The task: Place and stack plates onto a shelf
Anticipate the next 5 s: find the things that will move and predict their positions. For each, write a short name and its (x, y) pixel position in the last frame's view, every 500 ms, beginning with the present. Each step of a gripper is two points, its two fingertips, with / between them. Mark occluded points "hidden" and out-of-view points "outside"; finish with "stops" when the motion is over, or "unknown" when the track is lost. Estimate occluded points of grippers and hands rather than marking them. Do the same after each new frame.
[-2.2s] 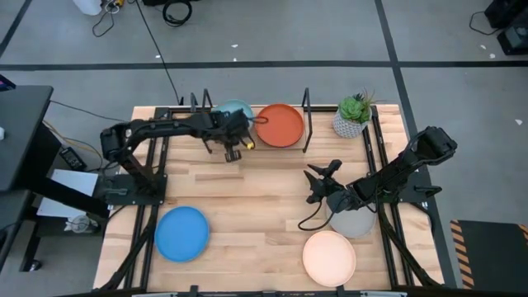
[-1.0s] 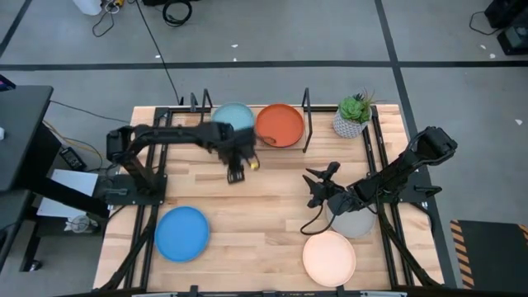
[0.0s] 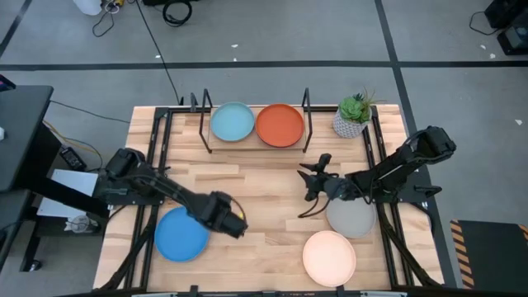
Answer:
blue plate: (182, 234) (182, 234) (192, 221) (217, 187) (243, 153) (260, 128) (271, 120) (277, 122) stops
robot's left gripper: (215, 220)/(222, 223) (205, 234)/(213, 236) (205, 236)/(208, 237) (234, 229)/(234, 229) (253, 179)/(253, 179) (254, 148)/(254, 148) (269, 138)/(269, 138) (263, 145)/(263, 145) (263, 138)/(263, 138) (266, 129)/(264, 135) (260, 123)/(259, 127)
robot's right gripper: (298, 170)/(300, 164) (296, 175)/(297, 169) (296, 175)/(297, 169) (296, 175)/(297, 169) (297, 176)/(297, 170) (300, 178)/(301, 172) (303, 184)/(304, 178) (302, 189)/(303, 183) (301, 189)/(302, 183) (300, 181)/(301, 175) (300, 182)/(302, 176)

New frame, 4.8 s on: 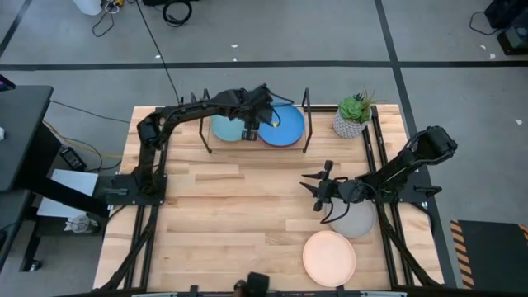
grey plate: (351, 214) (351, 214) (351, 214) (351, 214) (350, 213) (350, 213) (351, 214) (345, 212) (316, 203) (313, 202) (308, 204)
robot's left gripper: (259, 118)/(259, 123) (267, 148)/(265, 152) (263, 185)/(261, 188) (254, 195)/(254, 196) (253, 197)/(252, 197) (247, 192)/(247, 193) (241, 190)/(241, 190) stops
robot's right gripper: (300, 182)/(301, 175) (300, 182)/(302, 176) (297, 193)/(297, 188) (323, 206)/(322, 200) (336, 200)/(334, 195) (337, 195)/(335, 190) (333, 196)/(332, 192) (338, 208)/(338, 205) (299, 199)/(298, 195) (332, 190)/(331, 186) (332, 196)/(332, 192)

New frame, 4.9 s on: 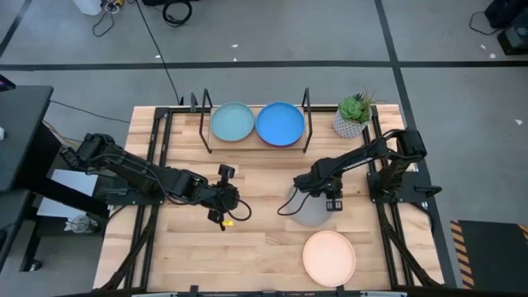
grey plate: (310, 204) (291, 208) (284, 210) (285, 208) (274, 185) (254, 148) (246, 136) (238, 124) (235, 120) stops
robot's left gripper: (239, 192)/(238, 193) (239, 203)/(239, 203) (260, 216)/(258, 220) (267, 212)/(262, 218) (259, 215)/(259, 215) (250, 172)/(250, 172) (237, 137)/(237, 137) (239, 138)/(240, 141) (250, 125)/(251, 131) stops
robot's right gripper: (337, 195)/(337, 192) (311, 200)/(310, 196) (315, 189)/(314, 185) (313, 189)/(313, 186) (313, 190)/(313, 186) (312, 190)/(312, 186) (311, 190)/(310, 186) (311, 192)/(310, 188) stops

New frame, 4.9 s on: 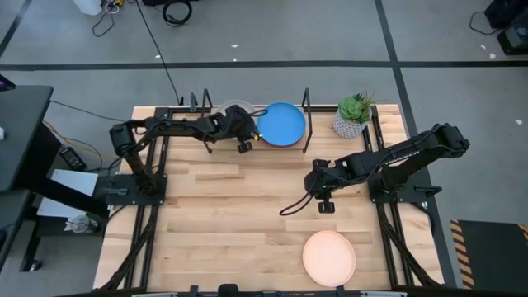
pale pink plate: (329, 258) (329, 258) (329, 258) (329, 258) (321, 215) (320, 212) (319, 210) (322, 214) (326, 219) (333, 219) (335, 219)
robot's left gripper: (249, 125)/(251, 131) (255, 145)/(255, 151) (253, 171)/(251, 177) (250, 171)/(248, 177) (256, 173)/(254, 180) (284, 191)/(281, 198) (287, 205)/(284, 211) (276, 188)/(273, 195) (260, 170)/(259, 177) (251, 159)/(251, 167) (251, 160)/(251, 167)
robot's right gripper: (310, 195)/(309, 191) (311, 197)/(310, 193) (322, 223)/(321, 219) (323, 236)/(322, 229) (314, 196)/(315, 188) (320, 197)/(322, 189) (329, 218)/(328, 210) (338, 233)/(335, 223) (340, 233)/(337, 221) (348, 239)/(346, 228) (349, 244)/(347, 235)

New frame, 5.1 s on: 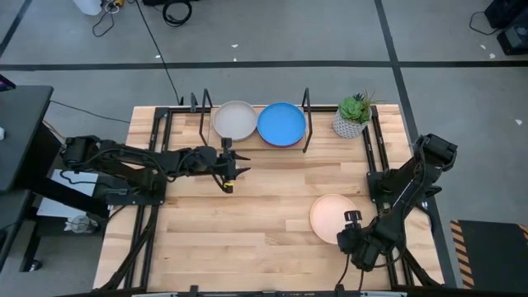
pale pink plate: (335, 219) (335, 219) (335, 218) (331, 213) (318, 207) (301, 203) (291, 198) (287, 196) (282, 194) (280, 196) (275, 188)
robot's left gripper: (251, 160)/(251, 167) (248, 155)/(249, 162) (245, 156)/(246, 163) (240, 159)/(240, 167) (227, 149)/(229, 156) (235, 169)/(235, 177) (249, 175)/(248, 187) (255, 189)/(253, 202) (270, 194)/(266, 205) (268, 198)/(266, 201) (266, 200)/(265, 203)
robot's right gripper: (348, 246)/(346, 237) (345, 244)/(343, 235) (347, 242)/(345, 234) (344, 235)/(344, 235) (333, 231)/(333, 231) (311, 219)/(311, 219) (304, 219)/(304, 219) (303, 215)/(302, 215) (300, 215)/(300, 215) (298, 217)/(297, 216) (303, 205)/(300, 199)

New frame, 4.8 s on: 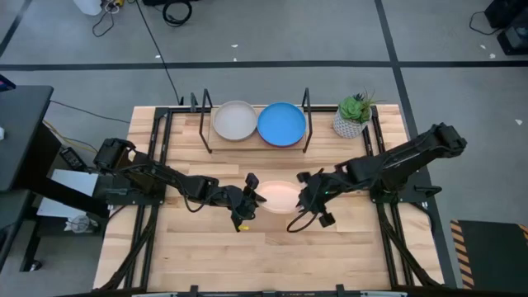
pale pink plate: (279, 197) (268, 173) (257, 152) (245, 132) (236, 120) stops
robot's left gripper: (266, 200)/(265, 203) (258, 190)/(257, 193) (244, 144)/(244, 146) (233, 126)/(233, 128) (231, 127)/(231, 130) (234, 126)/(234, 133) (237, 130)/(239, 139) (238, 133)/(241, 141) (241, 125)/(244, 133) (240, 123)/(243, 131) (244, 129)/(247, 137)
robot's right gripper: (299, 214)/(297, 210) (310, 203)/(307, 196) (311, 211)/(308, 205) stops

